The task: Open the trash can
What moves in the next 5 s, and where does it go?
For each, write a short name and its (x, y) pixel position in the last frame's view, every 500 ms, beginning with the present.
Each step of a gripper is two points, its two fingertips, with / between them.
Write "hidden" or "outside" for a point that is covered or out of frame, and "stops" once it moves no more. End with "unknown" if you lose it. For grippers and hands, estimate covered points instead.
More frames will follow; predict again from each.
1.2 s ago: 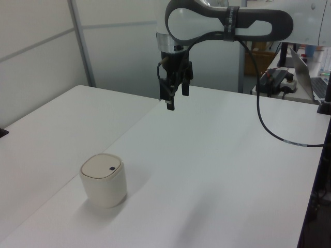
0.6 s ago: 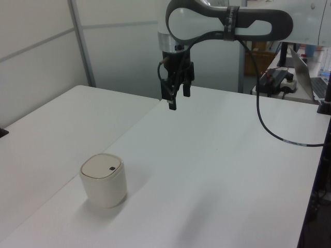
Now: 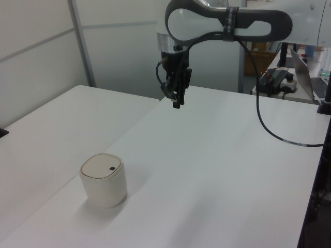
cream trash can lid: (101, 166) (101, 166) (101, 166) (101, 166) (101, 166) (101, 166) (101, 166) (101, 166) (95, 160) (87, 150) (87, 150)
gripper: (181, 104)/(177, 108) (174, 111)/(173, 111) (154, 123)/(153, 123) (128, 142)/(128, 142) (117, 156)/(117, 156) (117, 164)/(117, 165) (112, 165)/(112, 165) (111, 167)/(111, 167) (111, 166)/(110, 166) (127, 143)/(127, 143) (161, 121)/(161, 121)

